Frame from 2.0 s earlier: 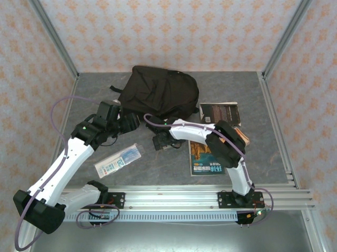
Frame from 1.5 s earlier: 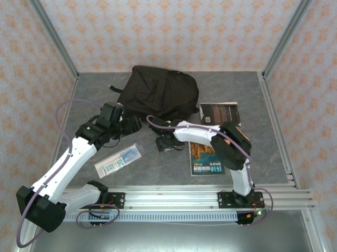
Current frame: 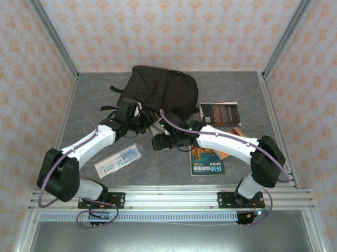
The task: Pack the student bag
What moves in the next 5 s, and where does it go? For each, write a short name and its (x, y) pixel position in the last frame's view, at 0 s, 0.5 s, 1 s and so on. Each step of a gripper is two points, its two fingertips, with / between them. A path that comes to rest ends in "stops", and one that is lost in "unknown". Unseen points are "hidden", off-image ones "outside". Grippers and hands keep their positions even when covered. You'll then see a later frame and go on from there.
black backpack: (157, 96) (157, 96) (157, 96) (157, 96) (157, 96) (157, 96) (157, 96) (157, 96) (157, 96) (155, 97) (153, 102)
grey pen box: (163, 134) (163, 131) (163, 121) (161, 104) (165, 104) (169, 104) (187, 107) (215, 113) (227, 116) (226, 117) (223, 119)
left gripper: (156, 115)/(147, 130) (156, 114)/(148, 128) (152, 105)/(146, 121) (146, 91)/(142, 108) (149, 90)/(144, 110) (152, 90)/(145, 111) (167, 92)/(159, 108) (190, 97)/(181, 103) (197, 101)/(191, 102) (192, 103)/(188, 103) (183, 103)/(179, 104)
right gripper: (154, 143)/(158, 150) (157, 133)/(161, 140) (179, 107)/(179, 120) (179, 103)/(181, 120) (177, 103)/(179, 117) (175, 103)/(178, 114) (189, 107)/(191, 115) (214, 113)/(215, 120) (224, 116)/(225, 123) (224, 117)/(225, 124) (221, 119)/(222, 125)

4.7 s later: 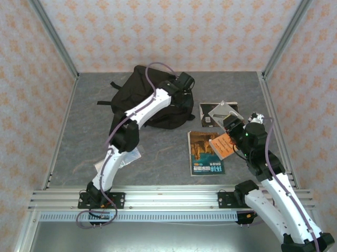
black backpack: (153, 99) (153, 104) (154, 106) (154, 105) (154, 102) (152, 100) (150, 99) (150, 99) (151, 100) stops
grey pen box: (226, 117) (218, 119) (199, 116) (180, 106) (169, 104) hidden hidden hidden hidden hidden hidden
left gripper: (189, 103)/(185, 104) (179, 102)/(176, 102) (173, 92)/(170, 93) (169, 83)/(167, 85) (169, 78)/(167, 80) (166, 75)/(164, 77) (163, 74)/(161, 76) (162, 74)/(160, 76) (168, 78)/(164, 81) (185, 95)/(172, 99) (130, 106)/(123, 119)
right gripper: (224, 118)/(225, 124) (217, 119)/(219, 126) (201, 113)/(203, 121) (181, 101)/(184, 109) (170, 99)/(172, 106) (165, 98)/(168, 106) (162, 96)/(165, 105) (165, 93)/(167, 103) (178, 94)/(177, 104) (190, 117)/(190, 127) (168, 131)/(171, 141)

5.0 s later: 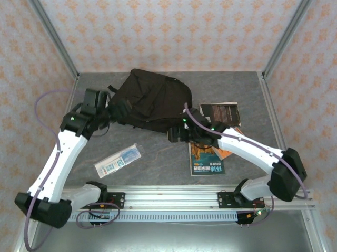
clear plastic ruler set pack: (118, 161) (118, 161) (119, 161) (125, 160) (134, 159) (143, 158) (143, 157) (141, 156) stops
left gripper: (130, 106)/(123, 119) (124, 140)/(107, 154) (128, 147)/(111, 160) (132, 148)/(115, 160) (135, 145)/(118, 157) (139, 143)/(121, 154) (141, 143)/(122, 155) stops
right gripper: (168, 131)/(171, 141) (163, 137)/(166, 145) (160, 141)/(164, 149) (159, 146)/(164, 153) (158, 150)/(167, 157) (158, 155)/(170, 161) (155, 152)/(167, 159) (150, 144)/(160, 153) (149, 141)/(158, 149) (150, 148)/(160, 156) (149, 146)/(158, 154)

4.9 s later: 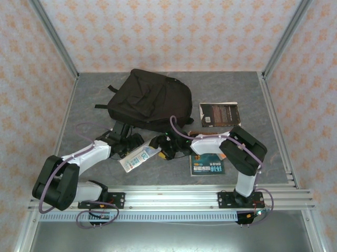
clear plastic ruler set pack: (140, 156) (140, 153) (140, 150) (141, 150) (144, 147) (150, 139) (155, 132) (156, 129) (157, 126) (164, 124) (195, 118)
left gripper: (142, 144)/(123, 156) (141, 144)/(124, 156) (140, 144)/(125, 156) (138, 137)/(130, 145) (139, 129)/(136, 134) (150, 118)/(147, 123) (157, 112)/(155, 116) (158, 111)/(155, 114) (158, 110)/(156, 113) (160, 106)/(156, 112) (172, 101)/(164, 108)
right gripper: (150, 147)/(159, 155) (149, 144)/(156, 151) (148, 142)/(153, 148) (150, 141)/(154, 147) (152, 139)/(156, 144) (157, 130)/(162, 136) (161, 123)/(166, 130) (162, 119)/(167, 126) (162, 114)/(167, 122) (164, 118)/(168, 123) (192, 117)/(196, 121)

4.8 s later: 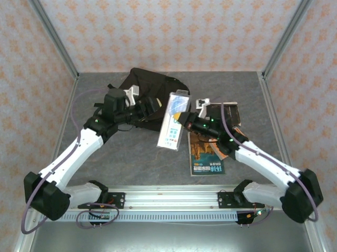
clear plastic ruler set pack: (174, 121) (226, 115) (225, 117) (223, 120) (222, 122) (206, 112) (191, 101) (180, 95) (177, 95) (176, 100) (167, 99)
left gripper: (161, 103)/(155, 112) (188, 99)/(177, 100) (189, 100)/(180, 101) (190, 101)/(183, 102) (191, 102)/(186, 102) (185, 95)/(181, 96) (179, 88)/(176, 89) (176, 88)/(172, 92) (169, 94)/(164, 96) (164, 89)/(160, 91) (162, 85)/(159, 87)
right gripper: (174, 115)/(177, 120) (220, 118)/(223, 122) (219, 120)/(222, 124) (218, 122)/(221, 125) (217, 124)/(220, 127) (204, 111)/(207, 115) (192, 99)/(195, 103) (181, 92)/(184, 97) (178, 91)/(181, 96) (177, 96)/(180, 101) (167, 94)/(170, 99)

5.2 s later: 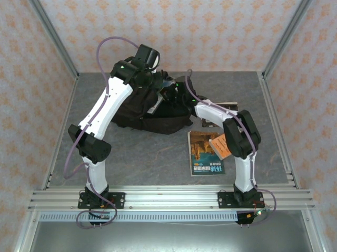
left gripper: (162, 84)/(159, 87) (154, 77)/(152, 80) (165, 85)/(158, 88) (176, 94)/(165, 97) (196, 105)/(183, 107) (219, 123)/(207, 124) (222, 139)/(208, 137) (221, 140)/(207, 137) (221, 139)/(207, 137) (217, 139)/(202, 136) (206, 137)/(191, 134)
right gripper: (161, 92)/(164, 97) (152, 92)/(155, 98) (179, 102)/(183, 110) (207, 113)/(212, 121) (226, 126)/(232, 136) (229, 137)/(235, 148) (228, 137)/(235, 147) (229, 138)/(234, 146) (230, 138)/(234, 146) (229, 136)/(233, 143) (229, 135)/(232, 141)

